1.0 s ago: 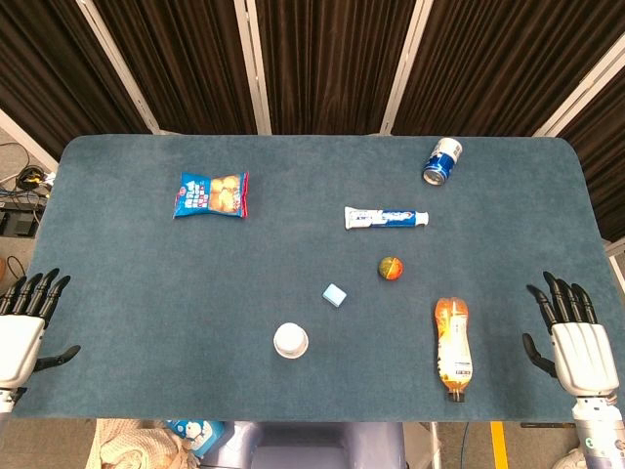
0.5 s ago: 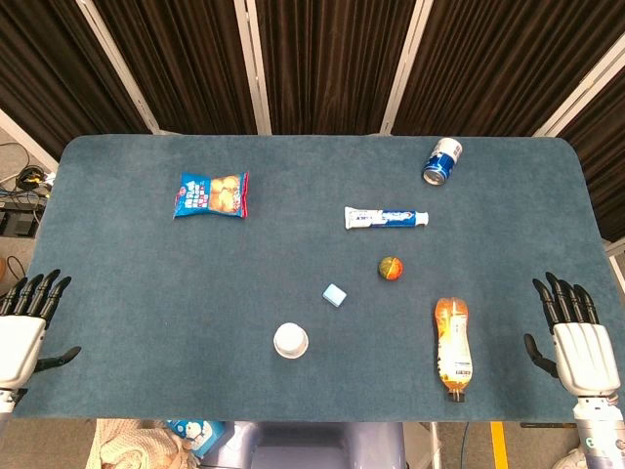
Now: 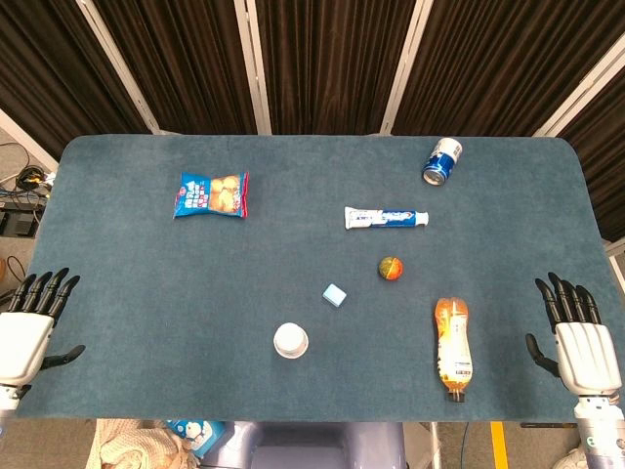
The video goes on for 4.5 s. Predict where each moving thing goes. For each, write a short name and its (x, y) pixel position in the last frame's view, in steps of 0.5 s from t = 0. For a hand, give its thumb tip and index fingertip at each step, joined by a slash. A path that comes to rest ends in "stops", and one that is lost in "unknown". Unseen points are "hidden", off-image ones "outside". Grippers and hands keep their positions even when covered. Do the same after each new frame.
white paper cup: (290, 340) (290, 340) (290, 340) (290, 340) (290, 340) (298, 331) (315, 308) (331, 295) (337, 295) (337, 294)
left robot hand: (84, 347)/(79, 277) (162, 336)/(192, 275) (230, 345)/(270, 298) (266, 351)/(306, 311) (279, 352)/(315, 316) (289, 344)/(319, 311) (307, 321)/(334, 286) (325, 308)/(350, 275) (328, 309)/(357, 271) (319, 312)/(355, 264)
right robot hand: (528, 334)/(537, 279) (529, 335)/(538, 280) (535, 335)/(545, 280) (537, 335)/(548, 279) (535, 334)/(548, 279) (535, 334)/(548, 279) (539, 334)/(553, 279) (541, 334)/(557, 278) stops

